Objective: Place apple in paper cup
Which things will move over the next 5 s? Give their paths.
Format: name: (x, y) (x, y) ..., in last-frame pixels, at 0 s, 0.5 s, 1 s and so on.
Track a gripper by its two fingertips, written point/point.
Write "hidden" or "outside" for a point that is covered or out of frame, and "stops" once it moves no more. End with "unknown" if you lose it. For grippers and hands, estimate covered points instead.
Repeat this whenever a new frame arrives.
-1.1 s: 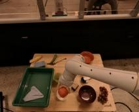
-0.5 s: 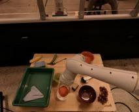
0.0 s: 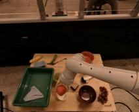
red apple: (61, 90) (62, 92) (62, 94) stops
robot's right gripper: (67, 91)/(52, 85) (68, 91)/(52, 85) (68, 90)/(52, 84) (68, 90)/(52, 84) (69, 88)/(53, 82) stops

